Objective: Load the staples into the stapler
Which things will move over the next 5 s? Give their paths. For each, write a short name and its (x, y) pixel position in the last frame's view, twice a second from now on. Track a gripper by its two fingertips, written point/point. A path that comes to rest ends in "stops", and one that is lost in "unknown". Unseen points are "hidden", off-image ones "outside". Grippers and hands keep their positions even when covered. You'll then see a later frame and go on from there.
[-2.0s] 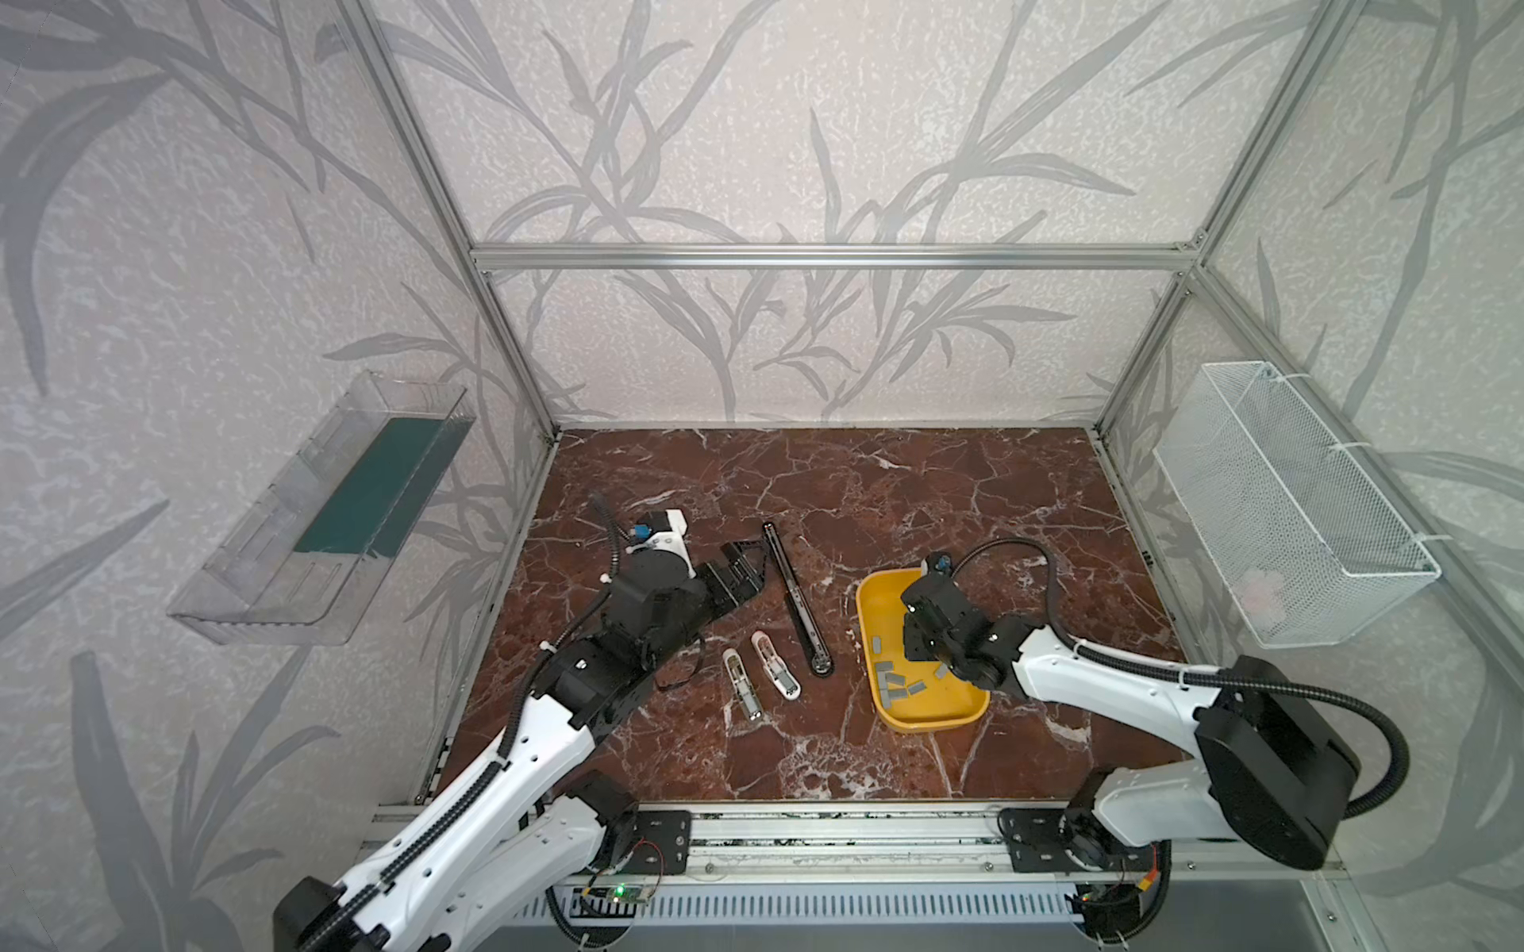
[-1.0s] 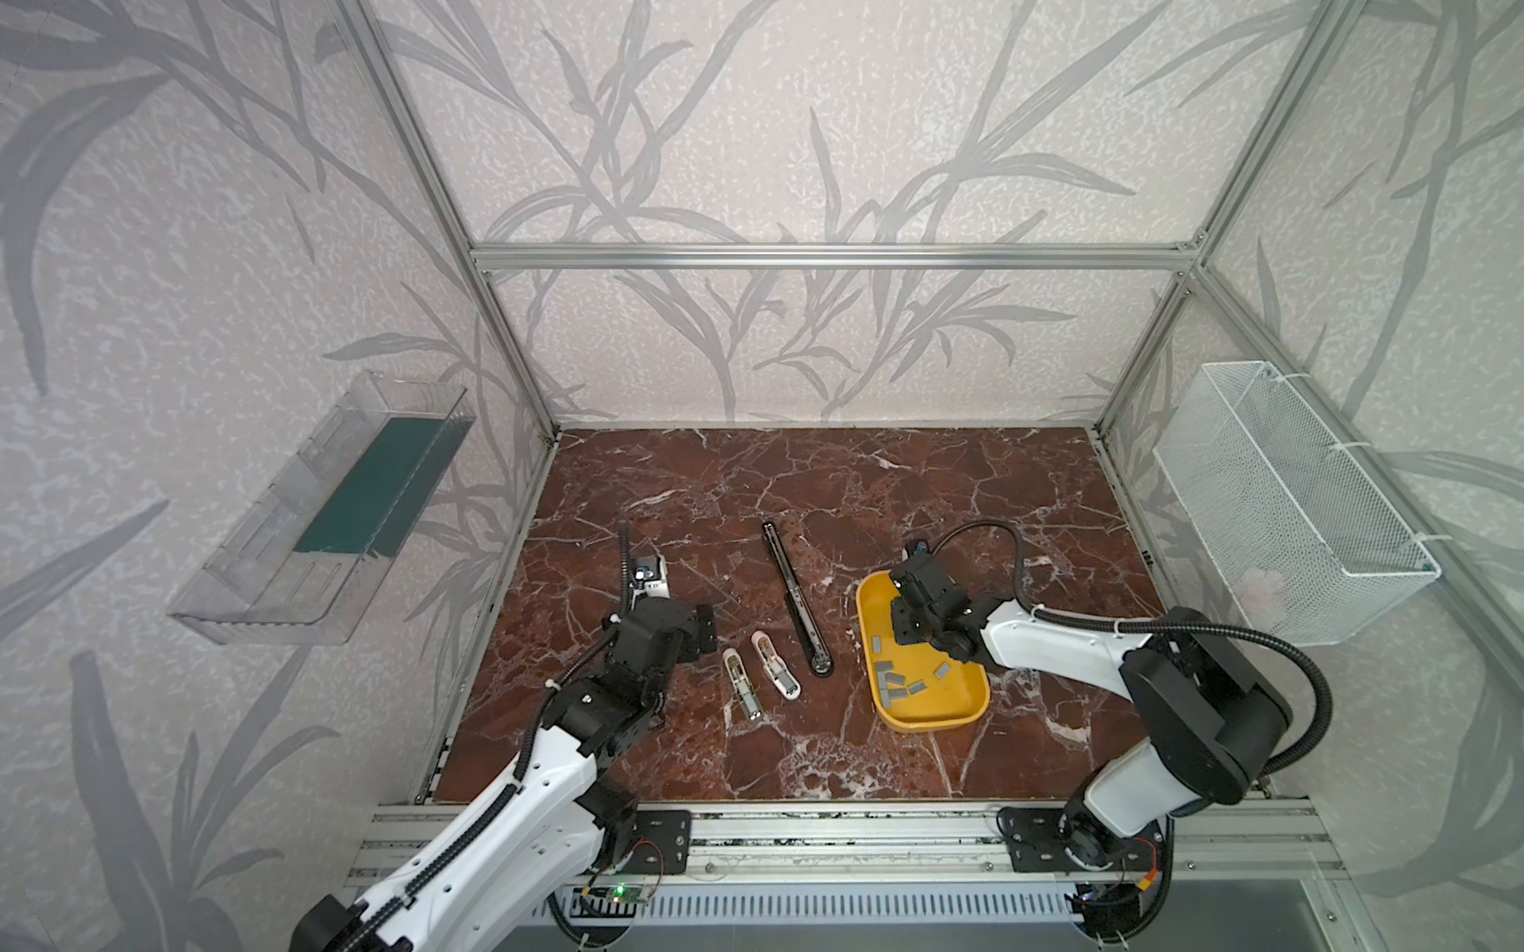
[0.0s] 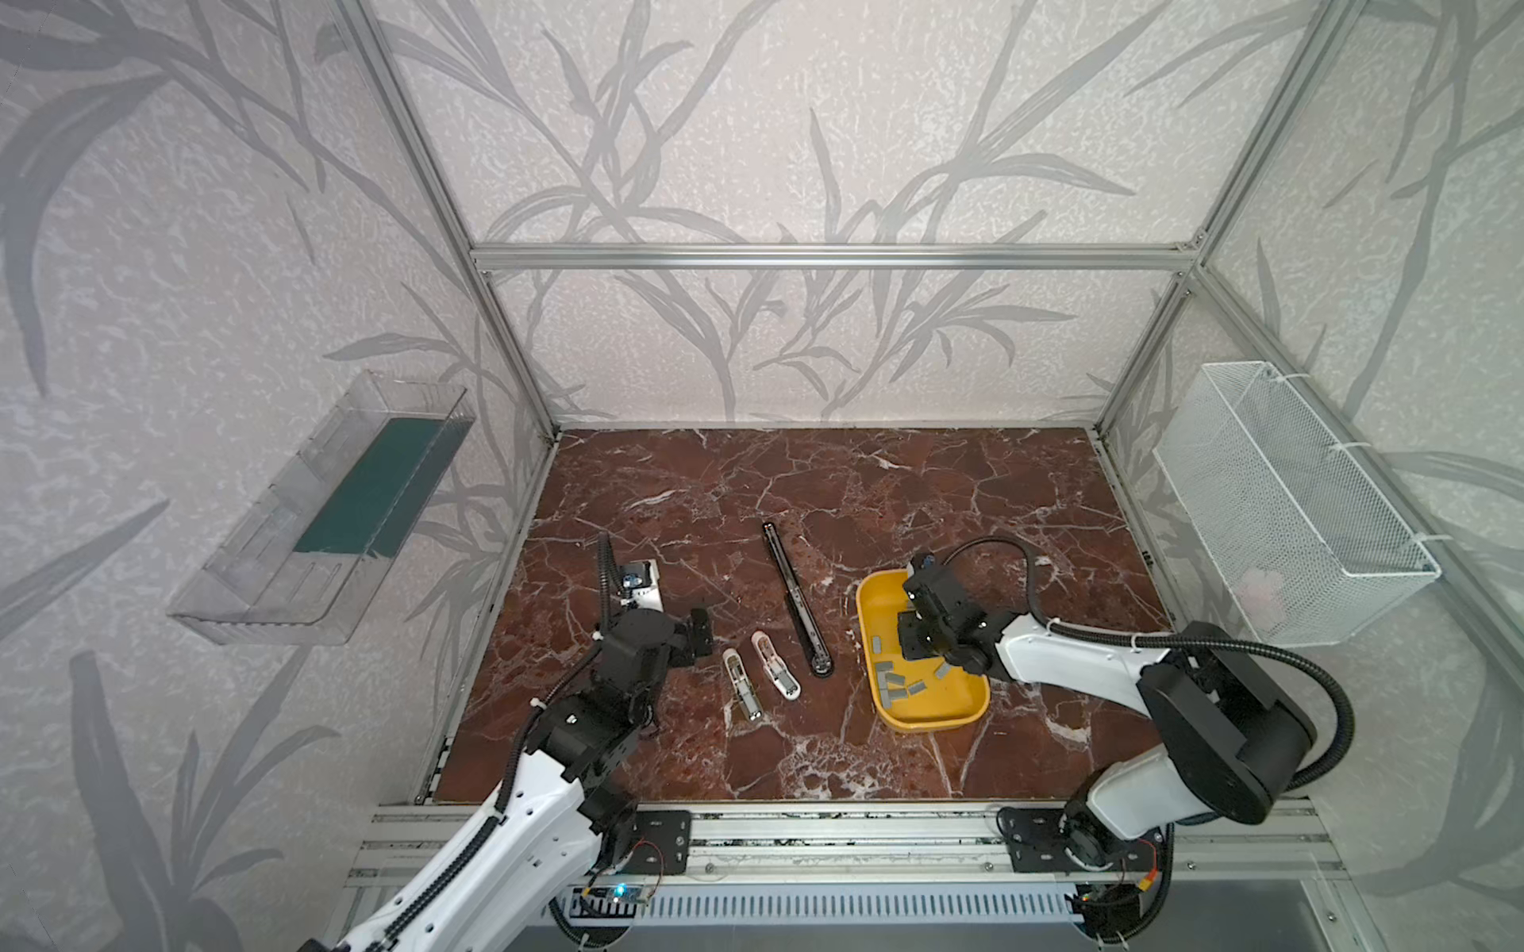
robot's left gripper: (640, 606)/(702, 600) (639, 607)/(702, 601) (639, 608)/(701, 602) (640, 609)/(702, 603) (642, 611)/(704, 606) (652, 640)/(709, 626) (653, 643)/(709, 629) (655, 647)/(712, 633) stops
robot's right gripper: (900, 627)/(923, 624) (901, 621)/(921, 619) (901, 619)/(913, 617) (903, 614)/(908, 614) (901, 615)/(907, 614) (874, 592)/(880, 591) (820, 596)/(825, 593) (806, 616)/(810, 612) (809, 613)/(814, 609) (805, 618)/(810, 615) (802, 628)/(807, 625)

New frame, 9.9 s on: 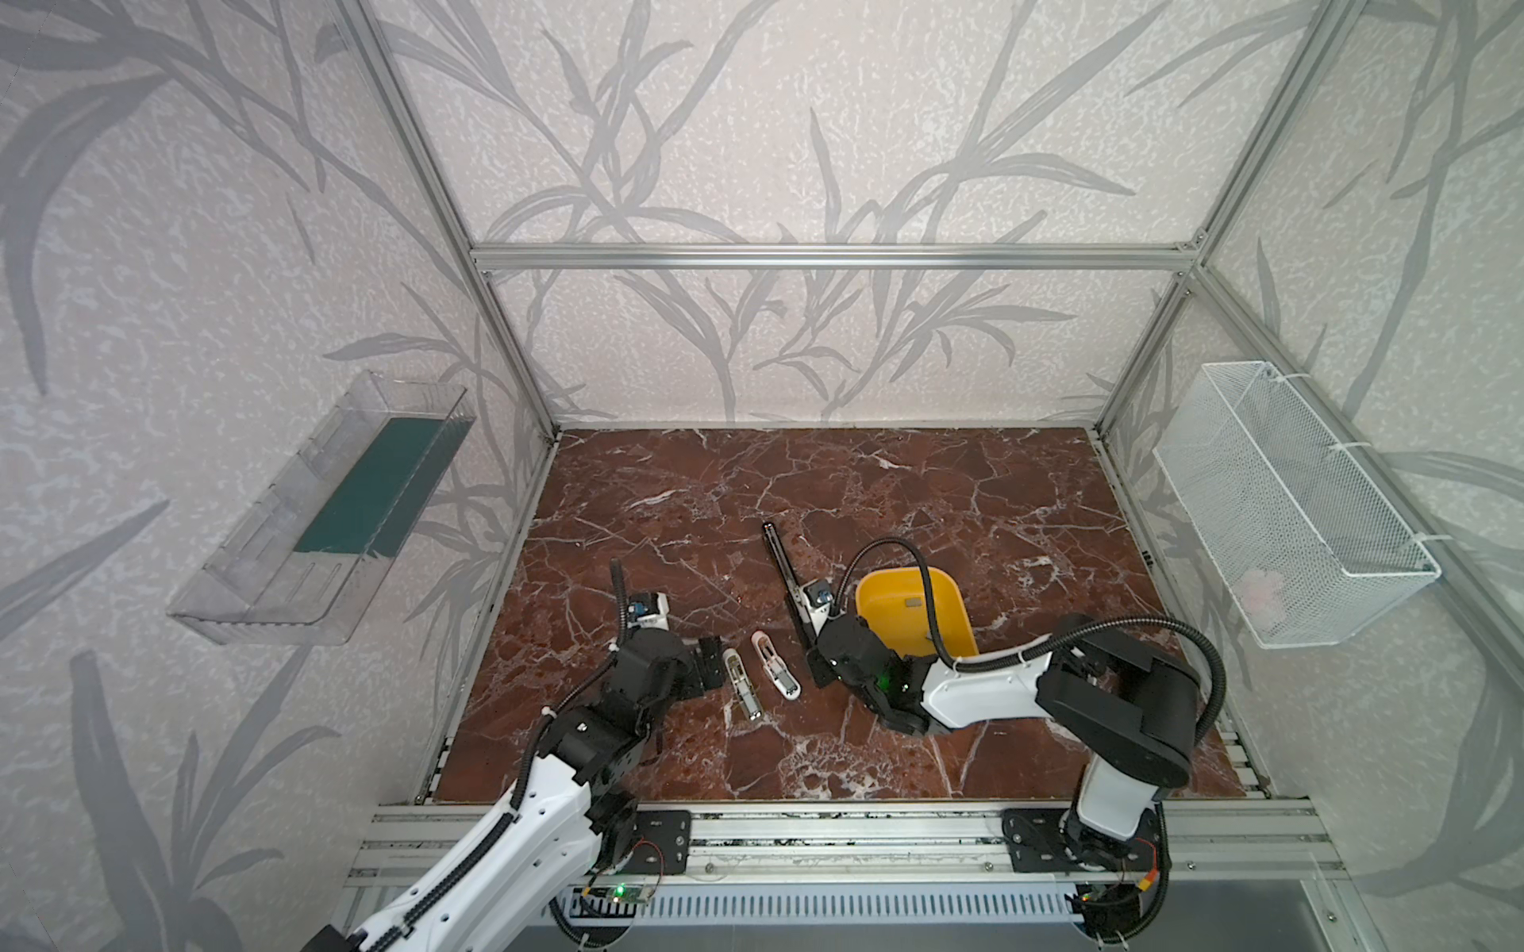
robot's right gripper: (806, 626)/(810, 623) (810, 630)/(815, 627) (810, 633)/(815, 630) (810, 634)/(815, 631) (809, 640)/(817, 635) (808, 642)/(822, 634) (813, 630)/(824, 624) (817, 638)/(828, 632) (779, 725)/(808, 685) (776, 780)/(803, 734) (747, 755)/(772, 722)

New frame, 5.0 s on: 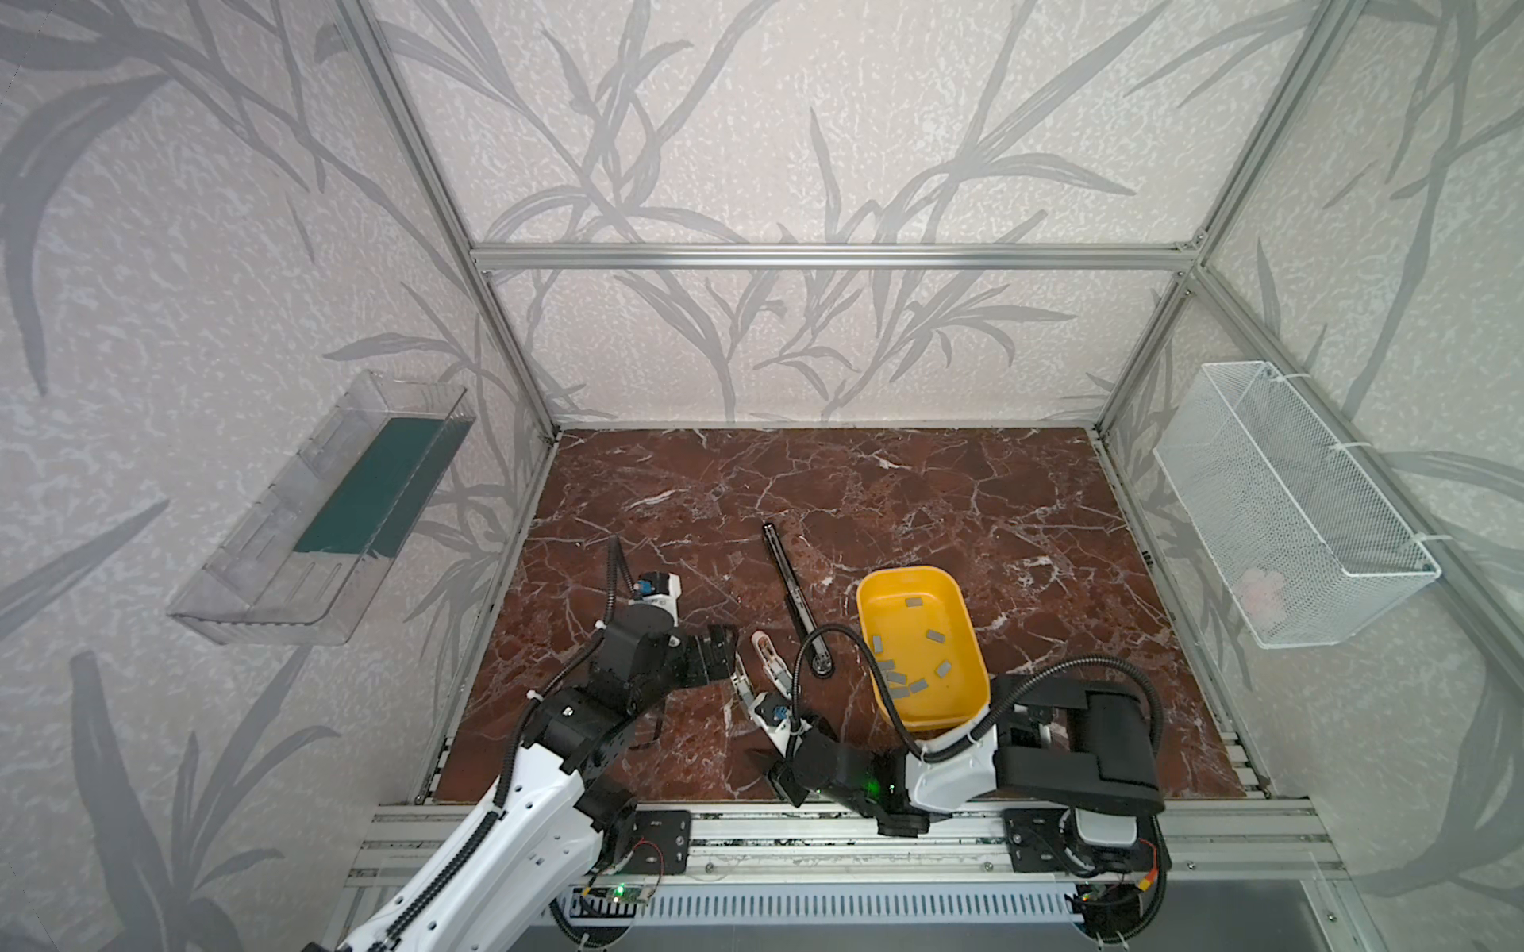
robot's left gripper: (682, 638)/(736, 630) (675, 635)/(730, 627) (670, 639)/(725, 628) (649, 644)/(702, 623) (668, 656)/(714, 635) (689, 662)/(710, 650) (731, 670)/(750, 665) (737, 680)/(751, 679) stops
robot's right gripper: (747, 755)/(772, 722) (740, 721)/(762, 700) (747, 714)/(763, 699) (748, 717)/(759, 704) (750, 719)/(761, 706) (750, 719)/(760, 707) (747, 718)/(758, 706) (747, 717)/(758, 705) (756, 726)/(773, 707) (759, 717)/(769, 704) (750, 692)/(755, 687)

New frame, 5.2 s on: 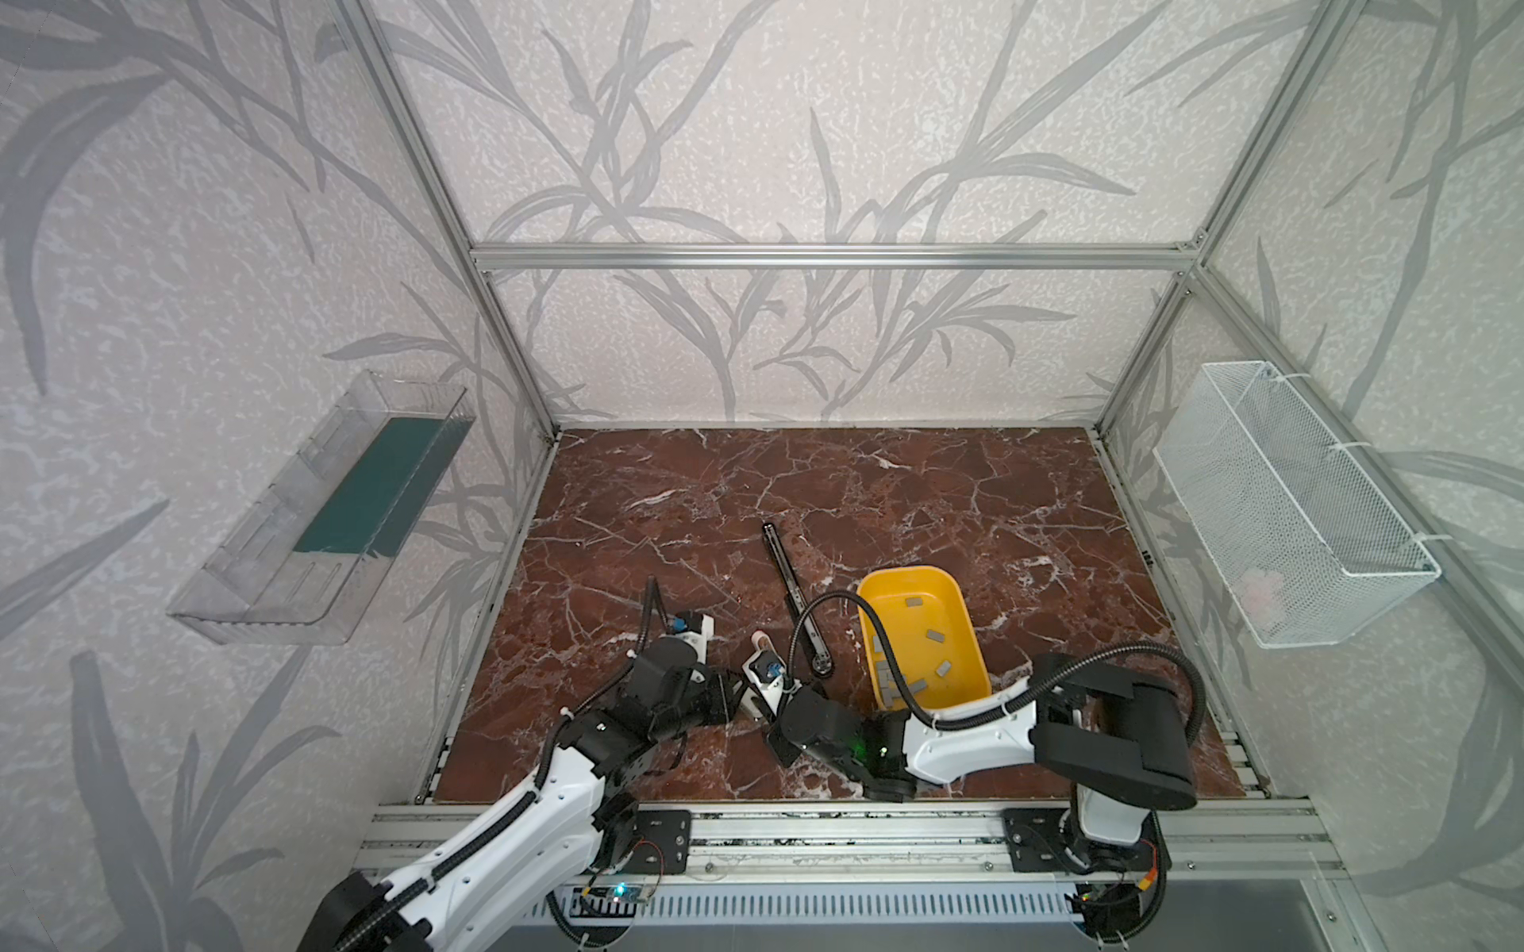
robot's left gripper: (737, 683)/(751, 681) (737, 685)/(749, 684) (737, 685)/(749, 684) (719, 673)/(748, 671) (697, 648)/(745, 644) (697, 648)/(746, 644) (696, 648)/(746, 643) (696, 649)/(746, 644) (671, 642)/(723, 627) (686, 643)/(733, 629) (703, 640)/(740, 630)
robot's right gripper: (754, 699)/(759, 694) (755, 702)/(759, 698) (754, 702)/(757, 699) (743, 701)/(757, 686) (792, 701)/(813, 679) (796, 716)/(821, 691) (782, 704)/(804, 683) (778, 692)/(792, 678) stops

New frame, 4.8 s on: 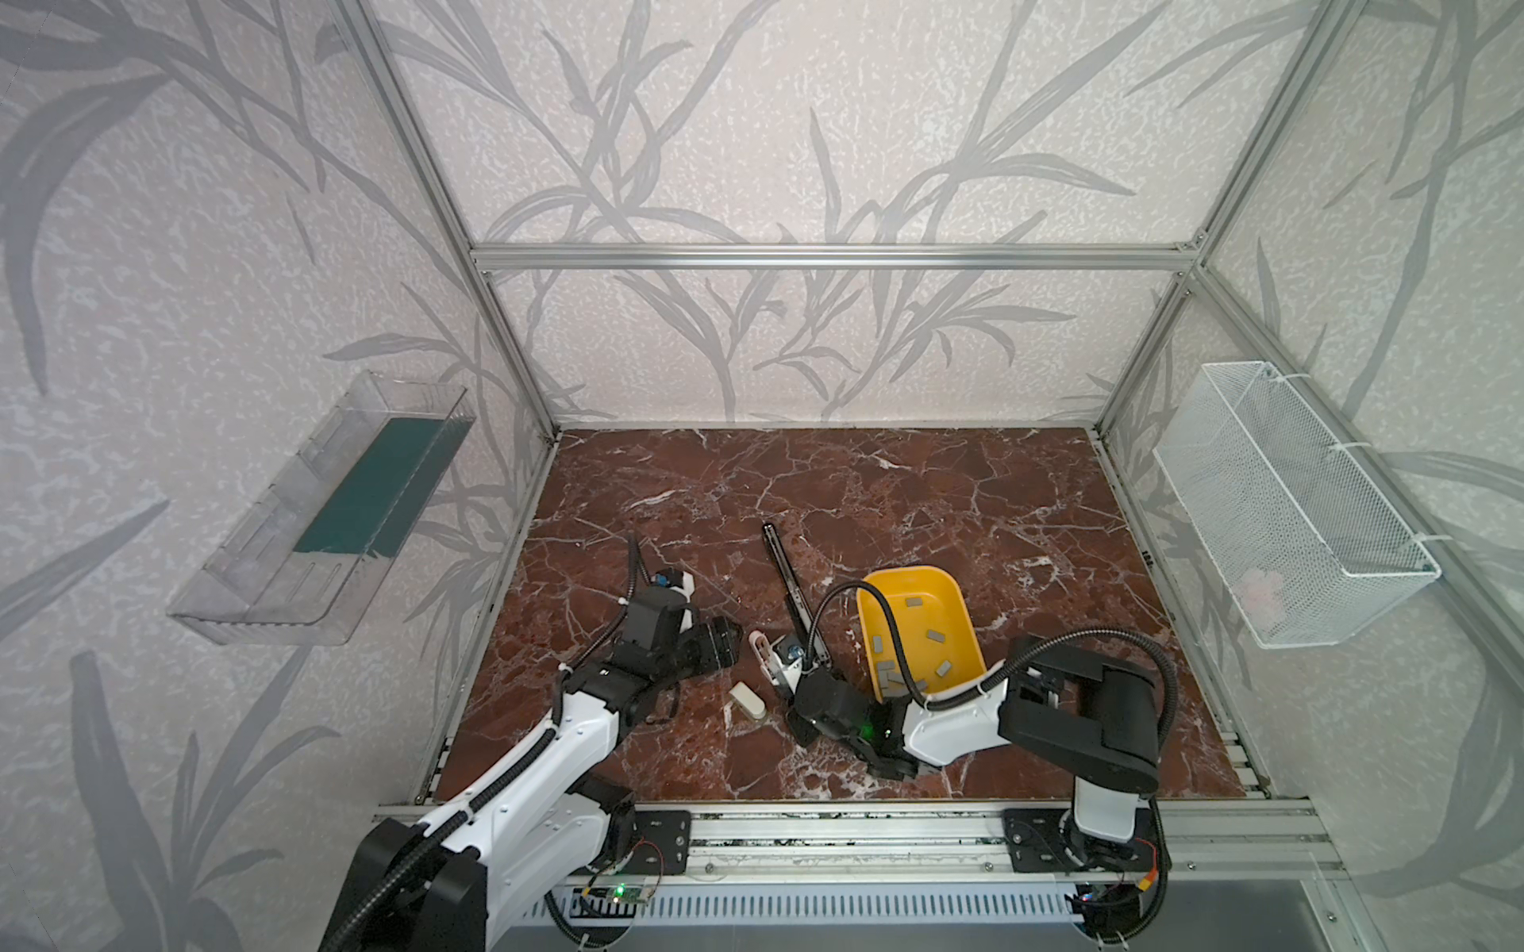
robot's left gripper: (704, 640)/(742, 630) (706, 641)/(739, 632) (739, 637)/(768, 636) (748, 657)/(775, 661) stops

